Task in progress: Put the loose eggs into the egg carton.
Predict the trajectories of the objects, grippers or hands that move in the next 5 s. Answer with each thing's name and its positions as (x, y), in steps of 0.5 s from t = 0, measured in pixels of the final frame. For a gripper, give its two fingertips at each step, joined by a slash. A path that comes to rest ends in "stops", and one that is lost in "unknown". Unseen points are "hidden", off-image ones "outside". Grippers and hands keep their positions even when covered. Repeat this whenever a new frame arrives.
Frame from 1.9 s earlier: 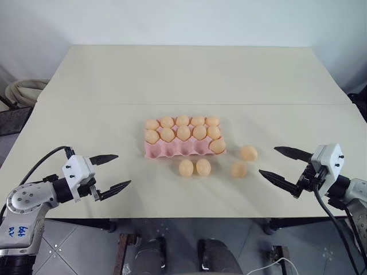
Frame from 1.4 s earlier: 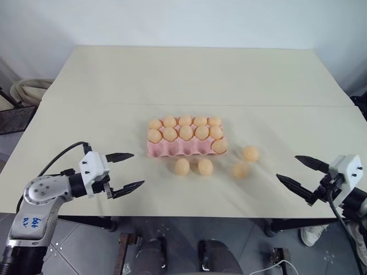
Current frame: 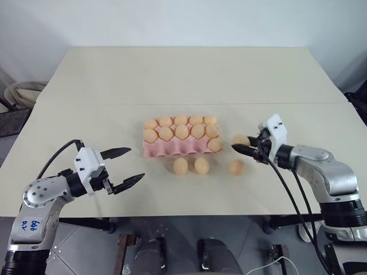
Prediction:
light brown egg: (241, 142) (210, 144) (200, 146) stops
light brown egg: (237, 167) (236, 167) (239, 168) (238, 168) (237, 168) (238, 169) (203, 149) (185, 144) (185, 147) stops
left gripper: (131, 149)/(145, 173) (129, 148)/(145, 170) (134, 145)/(149, 168) (139, 145)/(152, 167) (138, 148)/(151, 171) (132, 151)/(146, 173) (128, 150)/(143, 171) (130, 148)/(145, 169) (137, 146)/(150, 167) (129, 146)/(141, 168) (128, 152)/(139, 175)
right gripper: (241, 136)/(231, 146) (212, 132)/(200, 146) (223, 135)/(210, 152) (248, 147)/(234, 166) (256, 152)/(243, 172) (242, 159)/(232, 174) (206, 141)/(195, 155) (195, 132)/(183, 151) (251, 143)/(234, 163) (286, 156)/(268, 177) (237, 158)/(225, 180)

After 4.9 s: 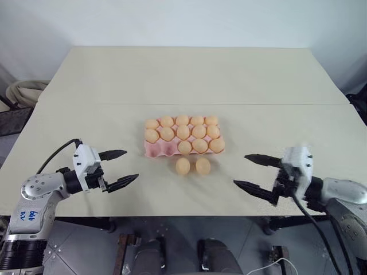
light brown egg: (203, 167) (202, 168) (197, 155) (178, 145) (167, 145) (169, 147) (171, 147) stops
light brown egg: (183, 166) (184, 167) (181, 166) (179, 166) (181, 166) (182, 166) (184, 166) (189, 167) (193, 162) (193, 161) (191, 164)
left gripper: (127, 152)/(139, 174) (130, 153)/(142, 178) (126, 153)/(140, 177) (124, 154)/(139, 176) (126, 154)/(141, 175) (128, 152)/(142, 174) (143, 155)/(156, 177) (181, 160)/(195, 179) (186, 159)/(195, 172) (183, 160)/(190, 170) (172, 154)/(186, 171)
right gripper: (244, 156)/(233, 180) (207, 163)/(194, 180) (201, 149)/(189, 162) (182, 139)/(170, 152) (195, 138)/(185, 156) (255, 151)/(243, 176) (264, 152)/(250, 178) (259, 151)/(245, 178) (257, 151)/(243, 177) (252, 152)/(239, 179) (249, 152)/(236, 178)

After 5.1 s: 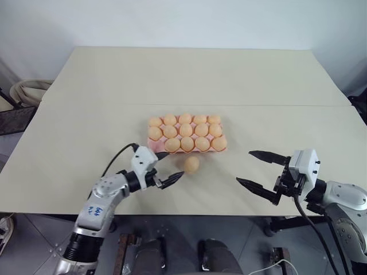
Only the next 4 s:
light brown egg: (191, 164) (187, 165) (166, 163) (130, 164) (125, 164) (129, 165) (140, 153) (152, 142) (159, 139)
left gripper: (170, 153)/(185, 171) (188, 155)/(203, 171) (168, 154)/(177, 164) (146, 130)/(159, 143) (130, 133)/(145, 146) (119, 142)/(137, 156) (136, 137)/(150, 149) (153, 132)/(164, 143) (161, 130)/(171, 141)
right gripper: (248, 152)/(236, 178) (248, 153)/(235, 179) (248, 154)/(236, 180) (246, 152)/(233, 177) (245, 154)/(232, 179) (239, 151)/(228, 177) (240, 151)/(228, 176) stops

